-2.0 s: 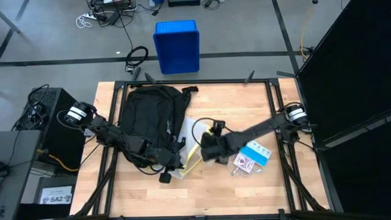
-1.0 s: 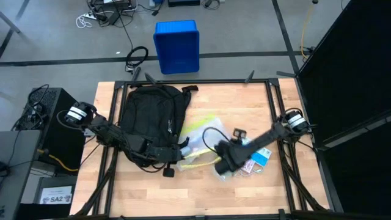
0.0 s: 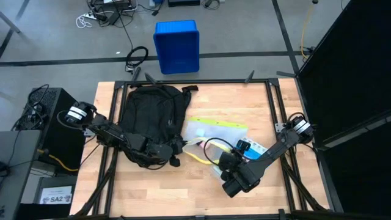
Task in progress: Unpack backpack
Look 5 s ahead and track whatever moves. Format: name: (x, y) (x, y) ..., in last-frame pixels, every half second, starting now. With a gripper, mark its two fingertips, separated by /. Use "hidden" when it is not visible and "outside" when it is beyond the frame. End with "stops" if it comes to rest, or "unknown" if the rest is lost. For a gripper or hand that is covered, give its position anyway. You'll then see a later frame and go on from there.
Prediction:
translucent zipper pouch with yellow trim: (214, 141) (214, 141) (214, 140) (213, 140) (212, 140) (212, 138) stops
small pink block: (203, 144) (204, 144) (204, 142) (204, 142) (203, 142) (203, 142) hidden hidden hidden hidden (207, 166)
small light blue block: (200, 133) (200, 133) (199, 131) (198, 131) (198, 131) (196, 131) (194, 130) stops
right gripper: (218, 161)/(220, 162) (215, 160)/(217, 161) (215, 157)/(217, 159) (215, 158)/(217, 158) (206, 158)/(211, 157) (195, 151)/(201, 148) (193, 140)/(199, 136) (197, 134)/(203, 132) (199, 138)/(204, 135) (202, 151)/(207, 149) (204, 163)/(209, 159)

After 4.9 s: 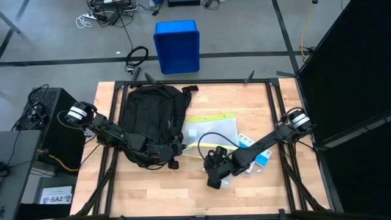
right gripper: (205, 164)/(210, 161) (200, 155)/(206, 151) (194, 137)/(200, 133) (192, 134)/(199, 131) (189, 132)/(195, 129) (189, 131)/(194, 129) (193, 146)/(197, 144) (196, 161)/(200, 158) (196, 165)/(201, 161) (195, 157)/(201, 154) (194, 143)/(200, 140)

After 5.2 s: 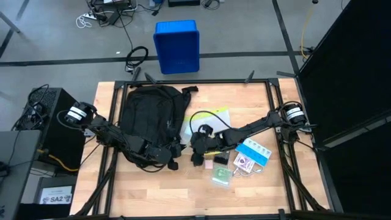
small black charger cube: (197, 163) (197, 163) (197, 163) (197, 163) (197, 163) (197, 163) (197, 163) (197, 163) (197, 167) (196, 174) (196, 178)
right gripper: (193, 136)/(199, 133) (193, 133)/(199, 131) (193, 131)/(199, 129) (194, 131)/(199, 129) (196, 140)/(200, 137) (194, 146)/(199, 143) (192, 138)/(198, 135) (193, 135)/(197, 133) (195, 141)/(198, 139) (197, 153)/(200, 151) (196, 152)/(199, 150)

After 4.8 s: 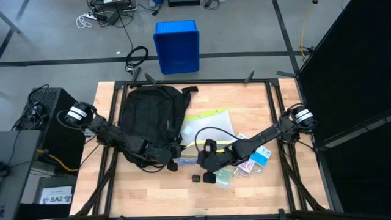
translucent zipper pouch with yellow trim: (207, 133) (206, 132) (205, 132) (204, 135) (205, 141) (204, 142) (204, 143) (205, 142) (206, 139) (207, 137) (207, 136)
small pink block: hidden (210, 166) (210, 166) (210, 166) hidden hidden (208, 177) stops
long blue-purple packet: (190, 161) (189, 161) (189, 161) (190, 164) (191, 169) (191, 172) (190, 175) stops
small light blue block: (188, 130) (187, 131) (186, 133) (186, 138) (189, 145) (189, 148) (188, 150) (189, 149) (191, 148) stops
left gripper: (186, 146)/(186, 148) (188, 144)/(188, 146) (187, 146)/(187, 150) (185, 145)/(184, 152) (182, 139)/(180, 148) (181, 144)/(180, 153) (181, 149)/(180, 157) (182, 149)/(181, 156) (187, 149)/(187, 156) (191, 151)/(190, 158) (189, 149)/(188, 155)
right gripper: (198, 160)/(200, 158) (193, 140)/(197, 137) (192, 135)/(196, 132) (193, 138)/(198, 136) (197, 149)/(201, 146) (201, 149)/(205, 146) (205, 150)/(208, 147) (201, 161)/(207, 147) (200, 157)/(204, 145) (199, 152)/(202, 144) (199, 152)/(202, 144)

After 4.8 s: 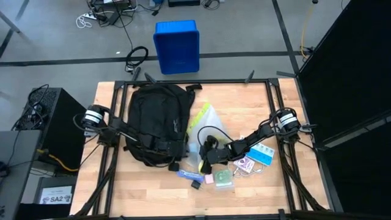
small light blue block: (193, 147) (192, 147) (192, 146) hidden hidden hidden hidden hidden hidden (220, 170) (218, 168)
left gripper: (189, 152)/(189, 157) (188, 146)/(188, 151) (189, 143)/(188, 147) (191, 143)/(191, 147) (192, 145)/(192, 149) (192, 145)/(192, 149) (192, 145)/(192, 150) (190, 145)/(189, 150) (187, 145)/(187, 150) (185, 144)/(184, 150) (181, 139)/(181, 146)
right gripper: (199, 153)/(202, 145) (199, 151)/(202, 143) (198, 146)/(201, 139) (197, 139)/(200, 133) (199, 139)/(201, 134) (202, 144)/(204, 138) (205, 149)/(208, 142) (208, 158)/(210, 148) (212, 168)/(213, 155) (213, 173)/(214, 158) (208, 164)/(209, 153)

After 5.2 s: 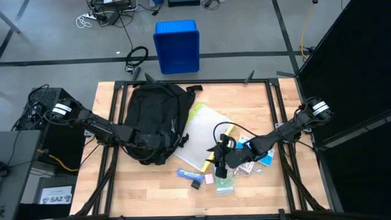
translucent zipper pouch with yellow trim: (202, 137) (198, 135) (200, 135) (201, 134) (202, 132) (202, 135) (199, 132) (194, 134) (192, 134) stops
left gripper: (180, 137)/(180, 144) (170, 131)/(171, 140) (172, 135)/(171, 144) (173, 138)/(171, 147) (173, 141)/(172, 150) (173, 143)/(173, 150) (177, 147)/(177, 152) (183, 149)/(183, 157) (188, 147)/(189, 159) (192, 145)/(195, 154) (194, 146)/(197, 151)
right gripper: (205, 160)/(206, 150) (202, 154)/(203, 146) (204, 155)/(205, 147) (204, 150)/(206, 144) (205, 145)/(207, 140) (202, 133)/(205, 130) (197, 129)/(200, 127) (192, 130)/(194, 128) stops

